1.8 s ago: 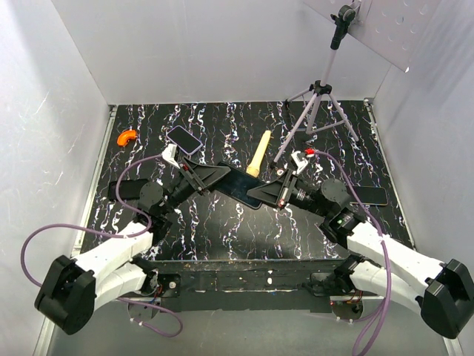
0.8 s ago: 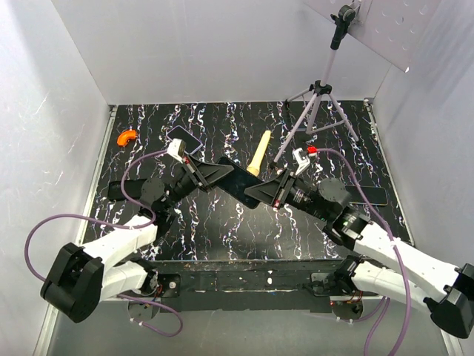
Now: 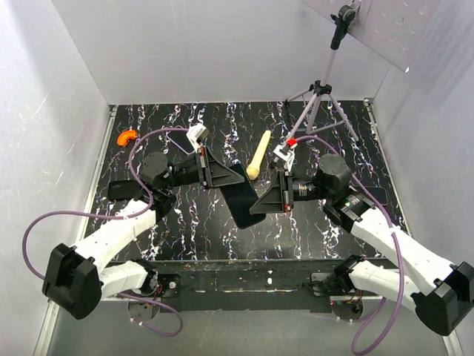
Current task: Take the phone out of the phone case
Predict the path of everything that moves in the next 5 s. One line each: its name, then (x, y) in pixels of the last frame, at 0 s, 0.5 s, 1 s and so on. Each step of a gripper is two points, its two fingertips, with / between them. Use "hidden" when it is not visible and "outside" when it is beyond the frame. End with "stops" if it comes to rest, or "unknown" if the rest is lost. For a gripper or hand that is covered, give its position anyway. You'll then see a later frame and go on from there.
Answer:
black phone: (241, 196) (243, 184) (244, 179) (242, 186) (238, 188) (229, 187) (225, 184) (211, 169) (213, 152) (220, 146) (213, 148)
black phone case: (241, 196) (243, 184) (244, 179) (242, 186) (238, 188) (229, 187) (225, 184) (211, 169) (213, 152) (220, 146) (213, 148)
robot's left gripper: (245, 178)/(245, 178) (242, 169)/(241, 167) (247, 161)/(247, 161) (248, 166)/(248, 165) (246, 168)/(245, 167) (240, 168)/(239, 167) (238, 161)/(237, 160) (213, 143)/(212, 142) (208, 126)/(206, 125) (216, 124)/(214, 123) (211, 124)/(209, 123)
robot's right gripper: (250, 209)/(250, 209) (248, 199)/(248, 199) (247, 195)/(248, 194) (251, 214)/(250, 210) (247, 217)/(247, 217) (237, 218)/(237, 218) (233, 191)/(233, 191) (236, 198)/(243, 191) (212, 189)/(218, 176) (210, 175)/(214, 169) (208, 173)/(209, 171)

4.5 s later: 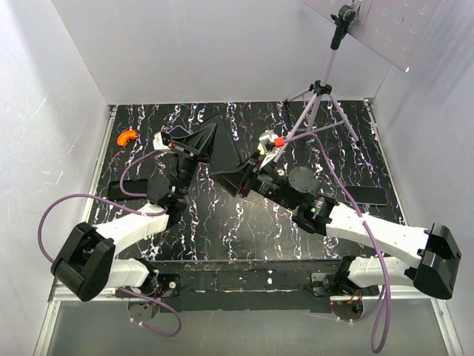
black phone: (221, 146) (212, 148) (204, 148) (210, 152) (216, 164) (216, 165) (216, 165) (215, 165) (213, 162) (221, 156) (222, 160)
black phone case: (221, 146) (212, 148) (204, 148) (210, 152) (216, 164) (216, 165) (216, 165) (215, 165) (213, 162) (221, 156) (222, 160)
robot's left gripper: (216, 124)/(215, 123) (211, 124)/(208, 123) (204, 126)/(201, 124) (212, 130)/(210, 128) (219, 139)/(218, 138) (222, 140)/(221, 139) (222, 140)/(222, 139) (225, 140)/(223, 139) (217, 131)/(215, 130) (227, 132)/(226, 130) (229, 137)/(228, 136)
robot's right gripper: (210, 174)/(214, 169) (207, 174)/(209, 172) (198, 178)/(199, 173) (215, 183)/(219, 175) (234, 217)/(240, 203) (223, 204)/(226, 199) (221, 200)/(222, 199) (220, 201)/(220, 200) (220, 184)/(221, 183) (233, 191)/(245, 184) (243, 195)/(246, 193)

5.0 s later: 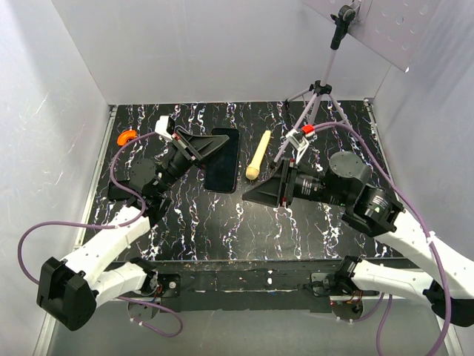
black phone: (222, 160) (220, 162) (229, 157) (237, 152) (239, 149) (240, 147) (241, 144) (238, 150) (235, 159) (242, 189) (253, 191)
black phone case: (222, 160) (220, 162) (229, 157) (237, 152) (239, 149) (240, 147) (241, 144) (237, 137) (230, 129) (169, 151) (129, 187)
robot's left gripper: (229, 137)/(228, 136) (228, 139)/(227, 137) (230, 148)/(228, 141) (224, 164)/(224, 165) (225, 173)/(224, 181) (227, 171)/(226, 175) (228, 171)/(227, 172) (229, 164)/(229, 165) (229, 156)/(230, 155) (165, 166)/(165, 164) (129, 182)/(128, 180)
robot's right gripper: (242, 195)/(245, 193) (228, 188)/(230, 187) (224, 178)/(224, 178) (237, 169)/(237, 169) (242, 167)/(242, 167) (241, 166)/(241, 166) (242, 163)/(242, 163) (240, 163)/(240, 163) (237, 168)/(237, 168) (246, 207)/(246, 207) (258, 209)/(258, 209)

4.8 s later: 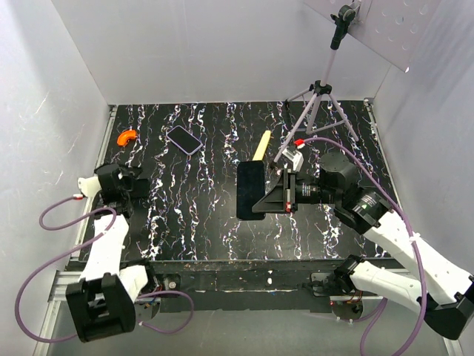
black phone: (251, 191) (257, 193) (257, 192) (255, 190) (287, 191) (344, 194) (365, 195) stops
phone in lavender case: (184, 140) (184, 140) (184, 140) (184, 140) (184, 140) (184, 140) (184, 140) (184, 140) (184, 140) (184, 140) (176, 146)
robot's left gripper: (130, 176)/(130, 174) (127, 180)/(126, 178) (130, 182)/(130, 180) (136, 194)/(132, 176) (138, 200)/(134, 175) (138, 185)/(143, 160) (171, 177)/(187, 159) (173, 176)/(191, 161) (193, 142)/(195, 140) (199, 134)/(203, 129) (181, 159)/(195, 154)
robot's right gripper: (253, 208)/(253, 208) (262, 211)/(262, 211) (257, 208)/(257, 208) (255, 206)/(255, 206) (270, 199)/(270, 199) (337, 201)/(337, 201) (358, 213)/(358, 213) (360, 201)/(363, 221) (324, 192)/(334, 203) (317, 202)/(326, 211) (317, 196)/(324, 205)

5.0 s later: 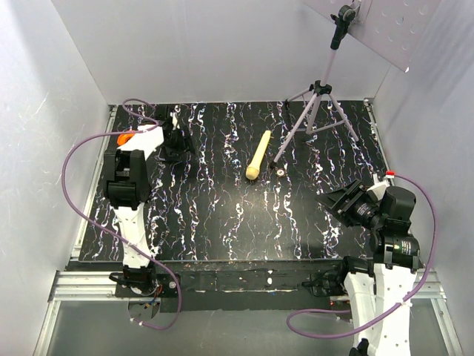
phone in lavender case: (175, 146) (173, 146) (171, 146) (171, 146) (178, 158) (205, 180) (216, 188) (221, 192) (234, 190) (253, 187) (253, 185)
robot's left gripper: (180, 160)/(195, 154) (166, 148)/(187, 146) (160, 148)/(181, 149) (167, 144)/(179, 144) (174, 160)/(186, 152) (200, 183)/(208, 171) (211, 190)/(215, 174) (217, 196)/(220, 178) (214, 183)/(223, 162) (224, 186)/(231, 177) (245, 178)/(245, 175)
robot's right gripper: (317, 196)/(324, 204) (312, 201)/(320, 209) (312, 201)/(320, 209) (312, 200)/(320, 207) (311, 196)/(318, 204) (263, 207)/(279, 210) (223, 195)/(240, 191) (220, 190)/(227, 188) (242, 185)/(243, 185) (261, 187)/(261, 187) (260, 185)/(260, 185)

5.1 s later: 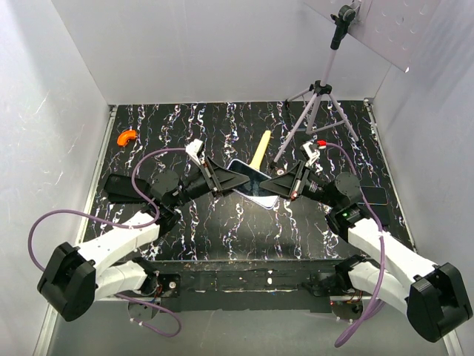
phone in lavender case: (253, 184) (255, 180) (261, 181) (255, 194) (252, 194) (249, 195) (247, 201) (247, 205) (248, 187) (243, 176) (240, 173)
robot's left gripper: (248, 179)/(249, 177) (251, 175)/(252, 174) (257, 174)/(257, 173) (254, 186)/(254, 186) (252, 186)/(251, 186) (251, 186)/(251, 186) (247, 197)/(247, 197) (255, 197)/(255, 196) (266, 184)/(266, 182) (246, 161)/(246, 161) (246, 160)/(246, 159)
robot's right gripper: (260, 183)/(260, 183) (261, 181)/(261, 182) (263, 208)/(265, 205) (269, 217)/(268, 216) (264, 220)/(263, 218) (262, 222)/(262, 222) (254, 235)/(254, 233) (254, 238)/(254, 235) (241, 189)/(241, 189) (252, 219)/(255, 208) (245, 217)/(245, 207)

